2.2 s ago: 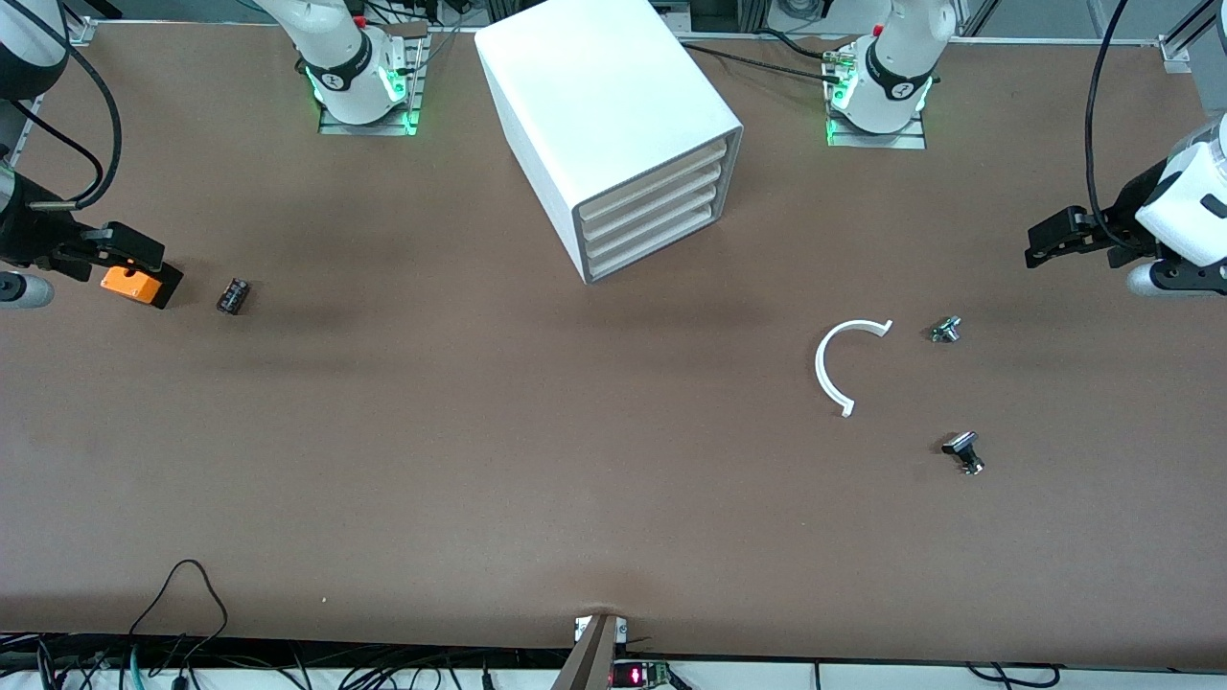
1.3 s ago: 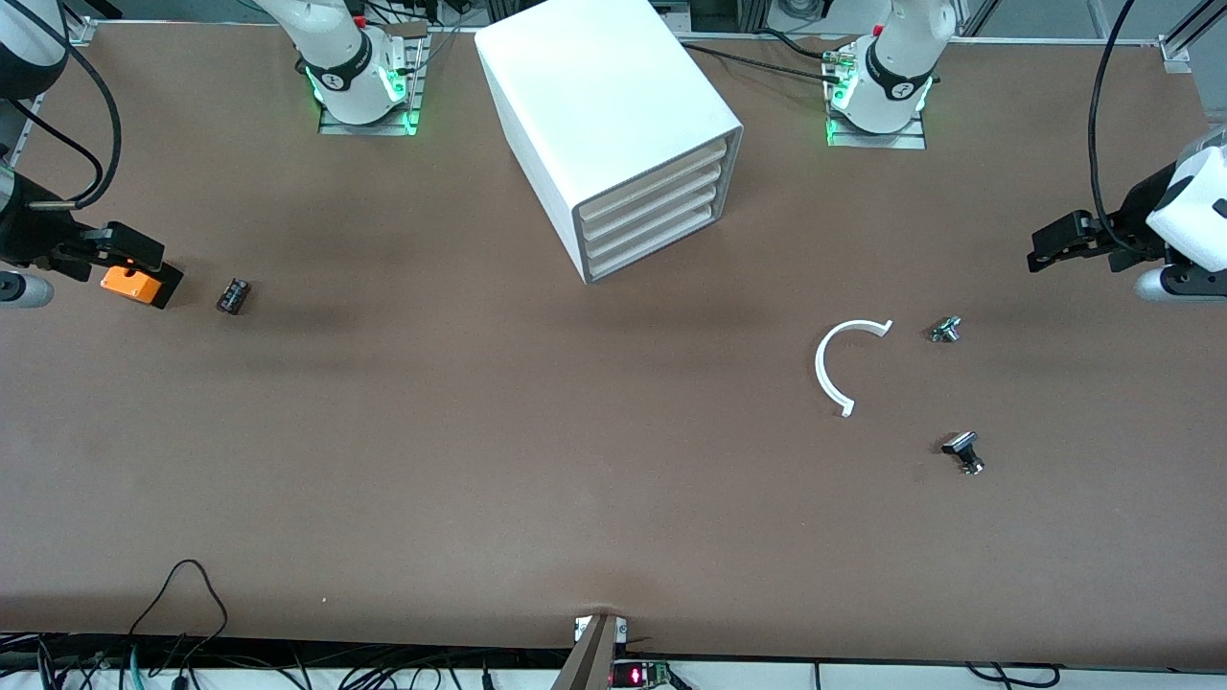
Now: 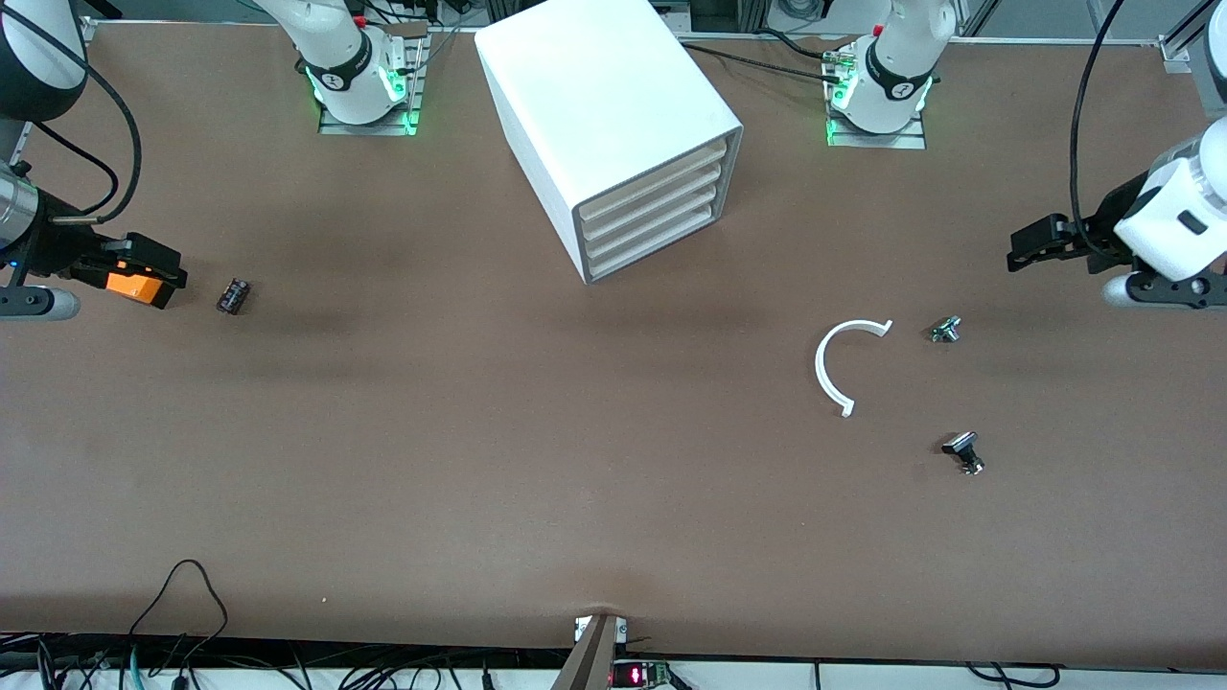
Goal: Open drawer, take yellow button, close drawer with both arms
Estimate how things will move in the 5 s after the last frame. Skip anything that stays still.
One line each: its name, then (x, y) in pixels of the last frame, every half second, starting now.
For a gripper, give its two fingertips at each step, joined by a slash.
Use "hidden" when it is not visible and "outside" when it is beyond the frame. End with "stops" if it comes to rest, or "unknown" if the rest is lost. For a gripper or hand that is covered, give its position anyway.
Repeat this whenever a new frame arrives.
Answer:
white top drawer: (625, 121) (625, 121) (625, 121) (625, 121) (625, 121) (625, 121) (632, 131) (656, 166) (681, 201) (698, 228) (698, 232)
robot's left gripper: (1009, 264)/(1083, 267) (930, 269)/(991, 276) (805, 238)/(845, 248) (745, 218)/(770, 241) (689, 186)/(710, 207) (673, 162)/(692, 180) (677, 154)/(689, 167) (680, 155)/(684, 159) (751, 238)/(754, 241) (768, 259)/(773, 264) (831, 303)/(860, 326)
robot's right gripper: (109, 281)/(181, 281) (125, 287)/(196, 286) (167, 293)/(236, 287) (197, 303)/(265, 286) (207, 323)/(263, 276) (225, 339)/(267, 281) (232, 341)/(269, 281) (255, 343)/(288, 281) (288, 342)/(312, 277) (307, 341)/(320, 274) (499, 268)/(482, 208)

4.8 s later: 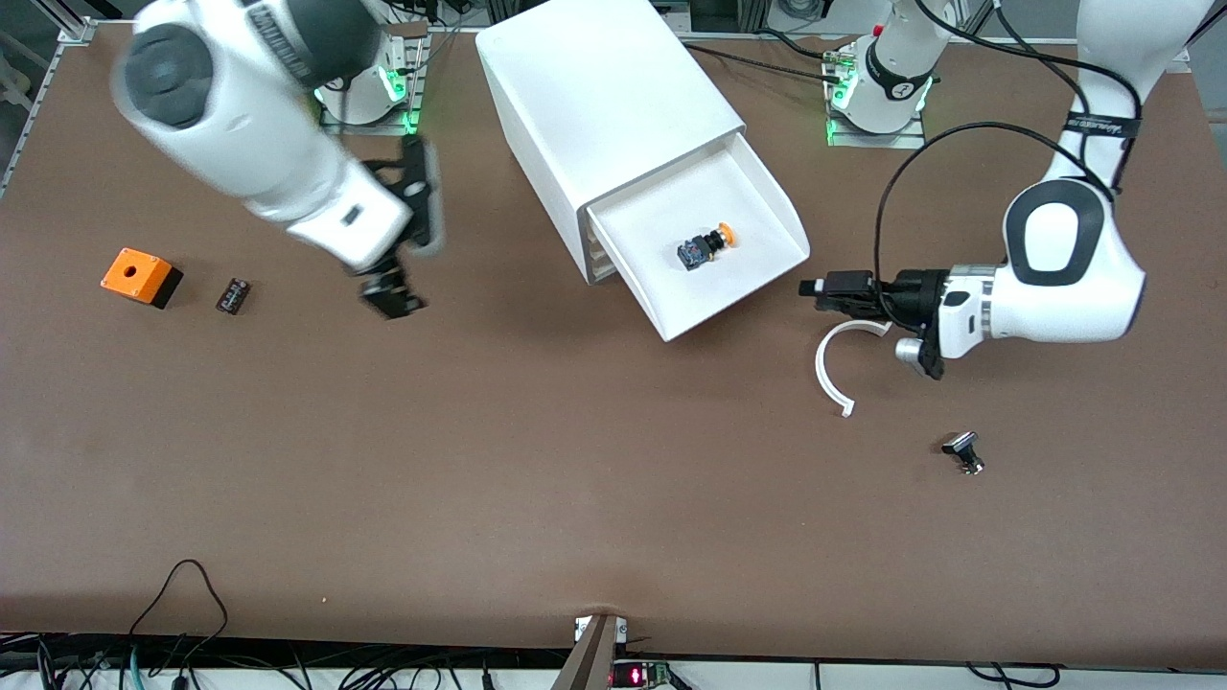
yellow button with black body: (704, 247) (704, 247) (704, 247) (704, 247) (704, 247) (704, 247) (687, 260) (651, 288) (610, 316) (484, 367) (364, 412)
robot's left gripper: (798, 289)/(813, 302) (913, 323)/(962, 355) (1026, 283)/(1098, 308) (1029, 265)/(1108, 264) stops
robot's right gripper: (413, 306)/(409, 240) (582, 236)/(560, 179) (660, 237)/(642, 182) (680, 268)/(664, 214) (691, 269)/(672, 219) (693, 266)/(676, 223) (693, 256)/(683, 234) (694, 254)/(689, 230) (581, 336)/(584, 307) (435, 411)/(448, 385) (339, 409)/(355, 388)

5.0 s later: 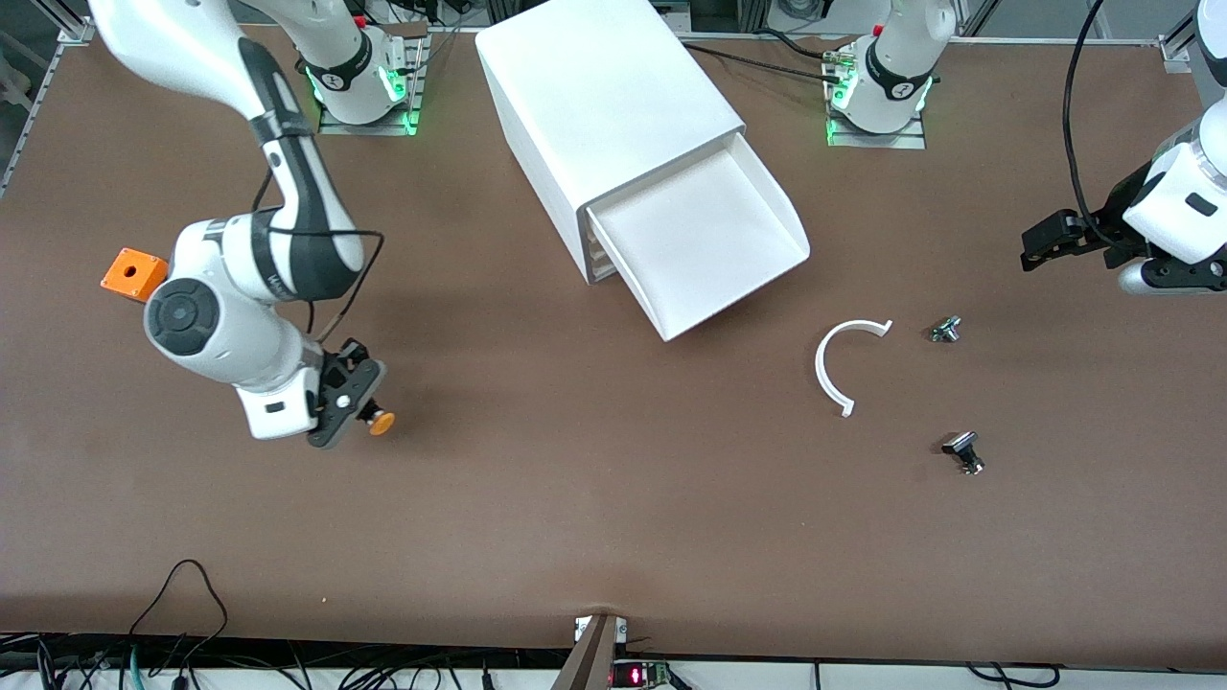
white top drawer: (698, 232) (698, 232) (698, 232) (698, 232) (698, 232) (698, 232) (698, 232) (681, 209) (660, 177) (641, 146) (628, 125)
yellow button with black body: (368, 414) (326, 386) (302, 364) (295, 355) stops
robot's left gripper: (1025, 265)/(1101, 263) (1016, 273)/(1091, 271) (993, 303)/(1063, 303) (901, 326)/(960, 308) (818, 345)/(871, 317) (746, 357)/(793, 325) (723, 352)/(769, 323) (682, 312)/(730, 287) (651, 258)/(702, 237) (633, 230)/(683, 211) (635, 222)/(685, 204)
robot's right gripper: (346, 410)/(363, 389) (301, 384)/(318, 368) (281, 352)/(300, 336) (257, 388)/(298, 352) (268, 395)/(320, 357) (337, 320)/(398, 300) (227, 325)/(296, 315) (109, 321)/(180, 325) (87, 288)/(161, 293) (102, 247)/(180, 248) (88, 233)/(164, 238)

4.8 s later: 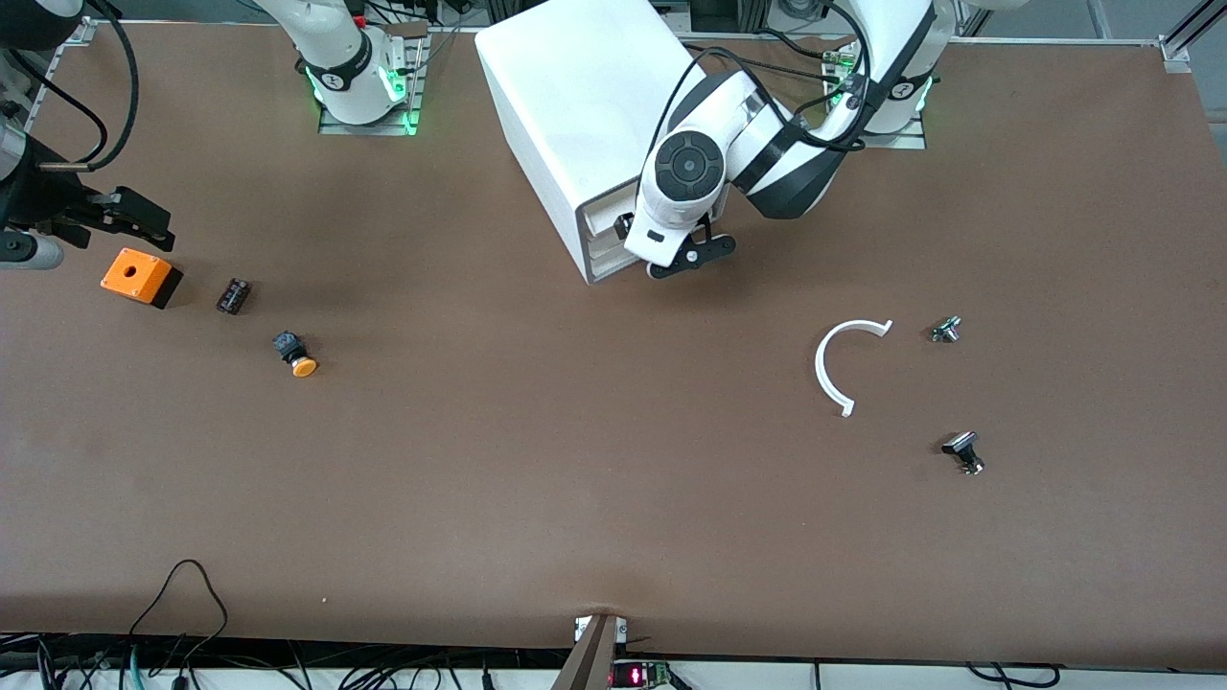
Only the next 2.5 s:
robot's left gripper: (635, 227)/(685, 208) (629, 212)/(679, 195) (655, 244)/(707, 228) (786, 323)/(844, 303) (924, 294)/(991, 283) (995, 229)/(1072, 230)

